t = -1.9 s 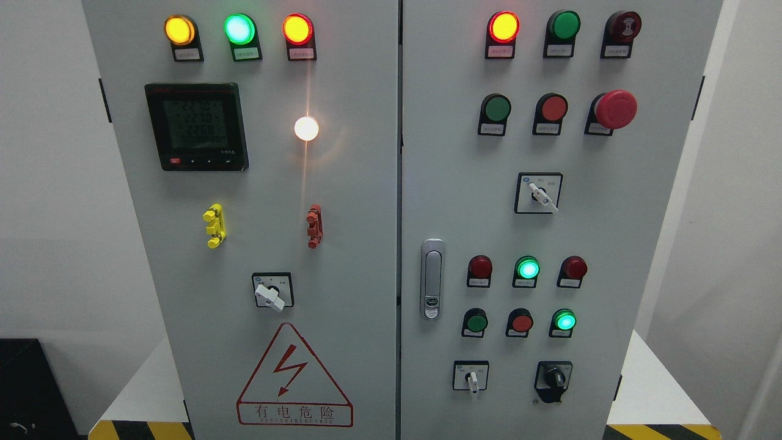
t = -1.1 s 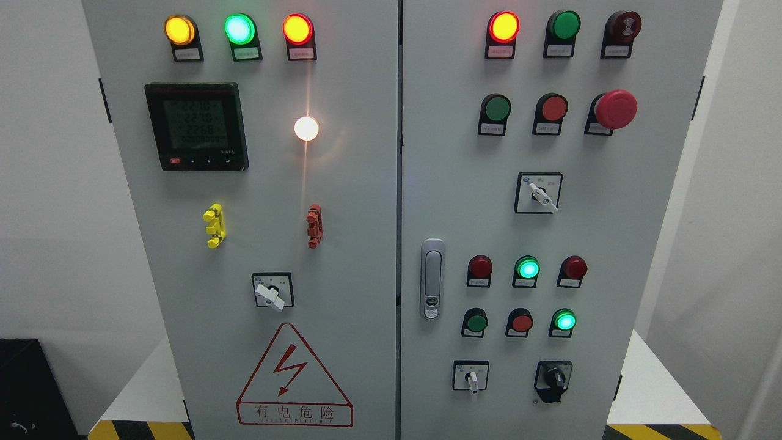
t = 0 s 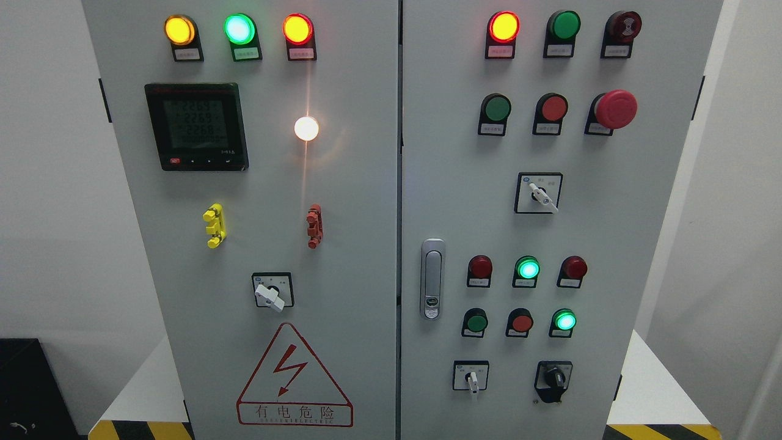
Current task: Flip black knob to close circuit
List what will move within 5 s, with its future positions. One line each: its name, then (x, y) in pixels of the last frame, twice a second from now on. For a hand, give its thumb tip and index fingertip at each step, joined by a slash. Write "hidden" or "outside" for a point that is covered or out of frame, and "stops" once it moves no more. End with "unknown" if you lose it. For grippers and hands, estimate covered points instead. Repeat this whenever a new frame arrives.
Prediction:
grey robot hand: outside outside outside outside outside outside (523, 431)/(571, 430) (528, 419)/(573, 424) (534, 407)/(578, 417) (539, 399)/(583, 411) (541, 397)/(585, 408)

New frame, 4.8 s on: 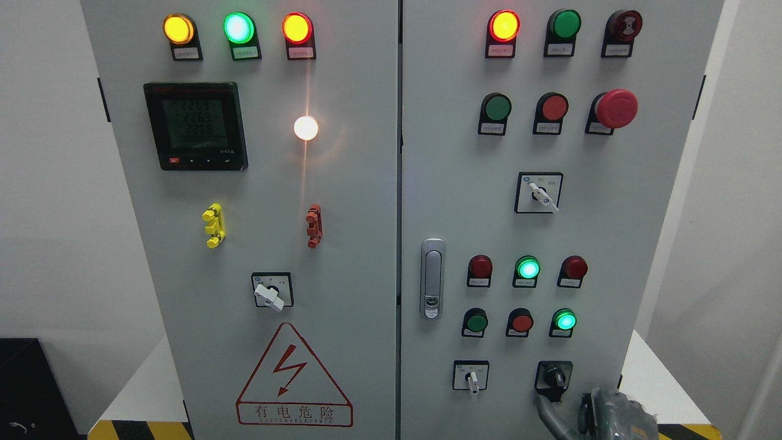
grey robot hand: (540, 397)/(584, 408) (542, 396)/(587, 407) (544, 394)/(590, 406) (549, 396)/(594, 406) (557, 399)/(601, 407) (560, 397)/(604, 404) (559, 396)/(604, 403) (556, 394)/(601, 403) (543, 392)/(585, 407) (537, 413)/(581, 422) (545, 427)/(588, 433)

